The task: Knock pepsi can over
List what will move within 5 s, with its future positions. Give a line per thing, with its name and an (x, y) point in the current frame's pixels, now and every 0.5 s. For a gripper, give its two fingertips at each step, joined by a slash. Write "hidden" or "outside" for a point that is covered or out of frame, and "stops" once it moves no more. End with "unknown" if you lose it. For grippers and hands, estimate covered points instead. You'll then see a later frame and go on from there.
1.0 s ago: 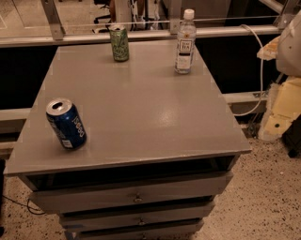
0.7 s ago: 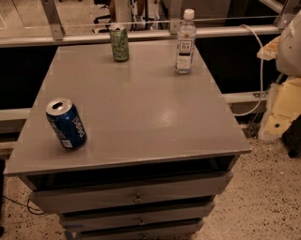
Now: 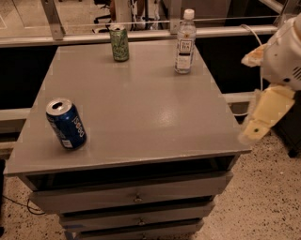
blue pepsi can: (67, 124) (67, 124) (67, 124) (67, 124) (67, 124) (67, 124) (66, 125) (66, 122) (79, 111) (103, 91) (123, 93)
robot gripper with yellow fingers: (245, 140)/(244, 61) (186, 153)/(190, 85) (146, 159)/(151, 96) (117, 162)/(125, 99) (104, 167)/(112, 100) (74, 161)/(83, 96) (46, 152)/(57, 96) (46, 135)/(52, 100) (60, 120)/(67, 89) (86, 101)/(90, 71) (107, 104)/(109, 75)

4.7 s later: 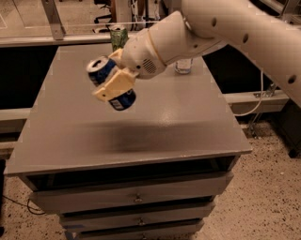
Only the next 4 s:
blue pepsi can: (111, 84) (128, 98) (131, 107) (127, 112) (126, 117) (126, 121) (125, 122) stops
robot gripper with yellow fingers: (95, 94)/(98, 66) (114, 109)/(114, 80) (117, 120)/(117, 90) (113, 126)/(114, 97) (110, 136)/(113, 95) (108, 146)/(112, 94) (111, 145)/(116, 93) (121, 144)/(128, 88) (138, 145)/(152, 79)

